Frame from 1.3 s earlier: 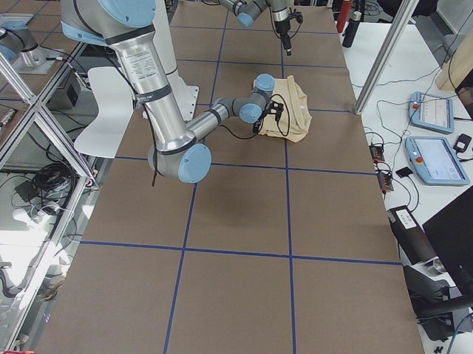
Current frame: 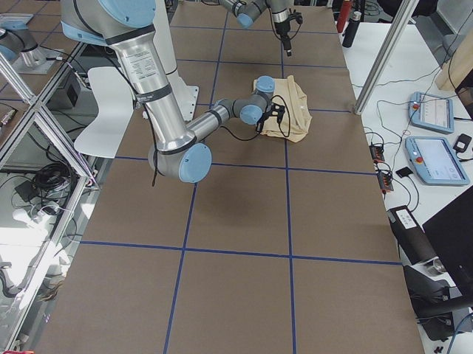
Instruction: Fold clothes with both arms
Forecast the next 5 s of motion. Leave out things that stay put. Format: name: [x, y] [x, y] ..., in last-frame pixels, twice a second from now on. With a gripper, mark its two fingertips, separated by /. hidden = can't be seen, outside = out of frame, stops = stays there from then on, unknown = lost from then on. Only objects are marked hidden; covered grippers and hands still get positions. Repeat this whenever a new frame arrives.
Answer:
yellow shirt: [284, 109] [274, 116] [265, 122] [255, 128] [241, 130] [227, 131] [221, 131] stops
robot's left gripper: [286, 50]/[289, 56] [286, 50]/[289, 56] [286, 50]/[289, 56] [286, 50]/[289, 56] [286, 50]/[289, 56] [286, 50]/[289, 56] [272, 55]/[274, 61] [238, 74]/[241, 79] [229, 88]/[233, 94] [232, 94]/[236, 100] [232, 96]/[236, 102]
robot's right gripper: [259, 129]/[259, 133] [261, 131]/[260, 132] [253, 133]/[253, 134] [229, 133]/[229, 133] [194, 130]/[194, 131] [182, 129]/[181, 130] [210, 119]/[204, 128] [246, 102]/[239, 117] [256, 98]/[250, 113] stops

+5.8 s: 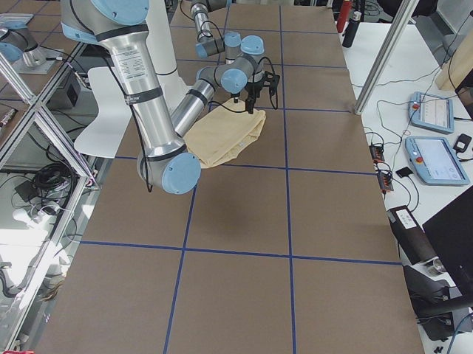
yellow shirt: [221, 131] [221, 131] [221, 131] [229, 126] [240, 120] [248, 116] [255, 114] [261, 112] stops
robot's left gripper: [233, 99]/[236, 103] [233, 99]/[235, 103] [234, 101]/[234, 101] [245, 96]/[245, 96] [261, 89]/[261, 89] [278, 88]/[278, 88] [290, 90]/[291, 91] [300, 93]/[300, 93] [304, 90]/[305, 91] [303, 77]/[306, 82] [293, 65]/[296, 71]
robot's right gripper: [257, 98]/[251, 113] [257, 98]/[251, 113] [257, 99]/[252, 114] [259, 98]/[253, 113] [261, 98]/[255, 114] [261, 99]/[255, 114] [261, 100]/[255, 115] [261, 100]/[255, 115] [261, 100]/[256, 115] [256, 99]/[254, 114] [246, 102]/[247, 115]

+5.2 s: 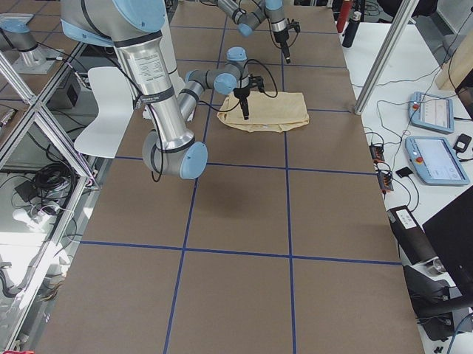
robot's right gripper: [244, 105]/[246, 117] [240, 114]/[244, 124] [236, 117]/[240, 127] [234, 119]/[237, 129] [235, 122]/[238, 132] [236, 128]/[239, 138] [236, 129]/[239, 139] [239, 122]/[244, 132] [244, 118]/[249, 128] [243, 122]/[247, 132] [244, 125]/[249, 135]

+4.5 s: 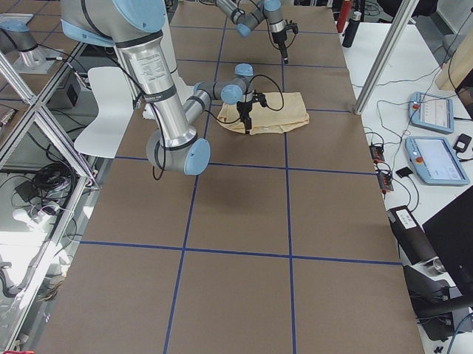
robot's right gripper: [243, 122]/[247, 133] [245, 126]/[250, 136] [249, 134]/[255, 144] [254, 127]/[261, 137] [264, 117]/[271, 128] [268, 118]/[273, 126] [266, 118]/[271, 126] [267, 120]/[270, 125] [268, 122]/[268, 122] [268, 125]/[268, 126] [269, 129]/[269, 129]

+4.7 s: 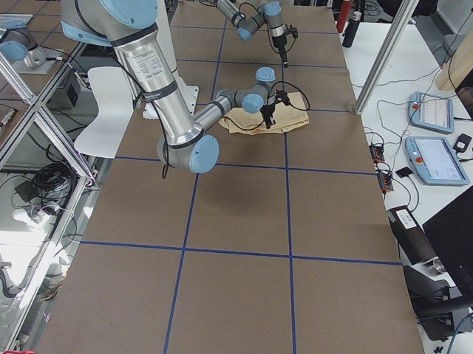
robot's right gripper: [268, 128]/[268, 128] [269, 129]/[269, 130] [269, 123]/[274, 132] [276, 117]/[283, 128] [283, 117]/[289, 127] [285, 120]/[292, 130] [288, 122]/[295, 133] [292, 128]/[299, 138] [301, 137]/[310, 147] [303, 120]/[311, 131] [299, 112]/[307, 122]

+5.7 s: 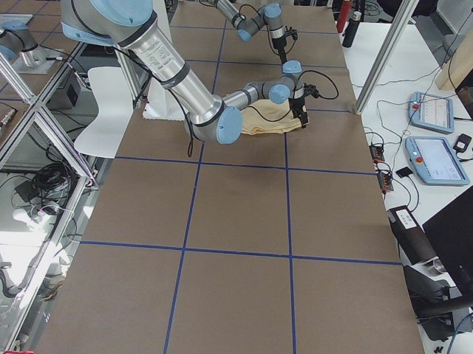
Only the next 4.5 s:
robot's left gripper: [283, 63]/[285, 69] [283, 63]/[285, 69] [283, 63]/[285, 69] [284, 63]/[286, 69] [284, 63]/[286, 69] [284, 63]/[286, 69] [284, 64]/[286, 70] [283, 64]/[285, 70] [283, 65]/[285, 71] [273, 68]/[276, 72]
robot's right gripper: [296, 119]/[303, 128] [297, 121]/[304, 130] [299, 122]/[306, 131] [304, 128]/[311, 137] [306, 124]/[315, 134] [290, 116]/[297, 127] [281, 122]/[288, 132] [282, 129]/[289, 140] [286, 128]/[292, 140] [278, 117]/[281, 131]

